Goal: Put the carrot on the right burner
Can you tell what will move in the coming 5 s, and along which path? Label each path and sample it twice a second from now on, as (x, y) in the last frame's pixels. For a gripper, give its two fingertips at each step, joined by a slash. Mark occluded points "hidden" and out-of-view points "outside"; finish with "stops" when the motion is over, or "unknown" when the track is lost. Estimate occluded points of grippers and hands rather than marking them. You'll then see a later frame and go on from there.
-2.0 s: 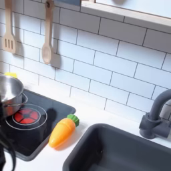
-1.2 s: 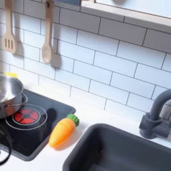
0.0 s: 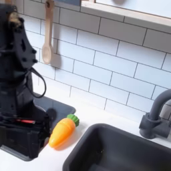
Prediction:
orange toy carrot: (63, 131) (63, 131) (63, 131) (63, 131) (63, 131) (63, 131) (63, 131) (60, 130) (57, 130) (55, 130) (53, 131)
gripper: (1, 146)/(33, 151) (10, 142)/(39, 147) (10, 138)/(38, 142) (20, 133)/(46, 137) (29, 134)/(54, 138) (41, 130)/(65, 133) (46, 125)/(69, 128) (44, 131)/(67, 134) (43, 133)/(63, 136) (45, 134)/(60, 136) (43, 136)/(58, 138)

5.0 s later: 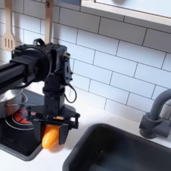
orange toy carrot: (53, 131) (43, 123) (33, 121) (31, 121) (29, 122) (29, 122) stops
gripper: (43, 136)/(58, 138) (34, 127)/(49, 129) (26, 125)/(41, 127) (20, 127)/(35, 129) (14, 129)/(37, 132) (14, 128)/(37, 131) (17, 116)/(41, 119) (14, 106)/(39, 108) (5, 90)/(30, 91) outside/(23, 90) outside/(18, 88)

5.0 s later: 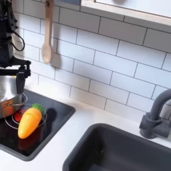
gripper: outside/(18, 88) outside/(16, 89) outside/(16, 91) outside/(17, 94) outside/(17, 94) outside/(20, 93) outside/(20, 86) outside/(21, 85) outside/(22, 84) (2, 90)/(24, 89) (5, 97)/(27, 97)

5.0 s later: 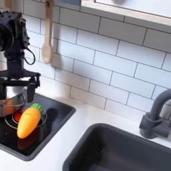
silver metal pot: (5, 95) (4, 96) (2, 96) (2, 96) (4, 96) (6, 95) (8, 94) (10, 95) (12, 95) (13, 96) (14, 96)
gripper: (5, 97)/(27, 97) (9, 95)/(24, 95) (15, 94)/(18, 94) (17, 93)/(17, 93) (18, 93)/(19, 93) (26, 93)/(26, 93) (29, 93)/(29, 92) (30, 91)/(31, 91) (36, 91)/(37, 91) (31, 93)/(40, 93) (24, 93)/(44, 92)

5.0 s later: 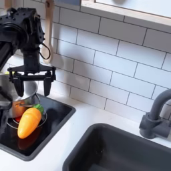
gripper: (24, 93)/(44, 92) (20, 85)/(41, 85) (18, 85)/(39, 85) (15, 90)/(38, 90) (17, 94)/(41, 95) (11, 100)/(35, 101) (9, 104)/(33, 105) (8, 104)/(32, 106) (6, 108)/(31, 110) (6, 110)/(30, 111) (10, 113)/(34, 115)

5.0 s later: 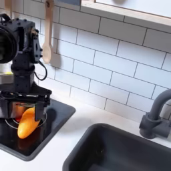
orange toy carrot: (30, 122) (29, 121) (28, 121) (25, 120) (22, 119) (21, 118) (21, 118) (26, 123) (25, 125) (28, 127) (28, 127)
silver metal pot: (14, 96) (14, 96) (14, 96) (13, 96) (12, 94) (8, 93) (6, 92) stops
gripper: (10, 113)/(34, 115) (11, 115)/(35, 117) (11, 118)/(34, 120) (8, 121)/(31, 122) (7, 121)/(30, 123) (11, 120)/(26, 121) (12, 122)/(25, 123) (16, 128)/(31, 128) (16, 130)/(31, 130) (11, 129)/(35, 131) (11, 127)/(35, 128)

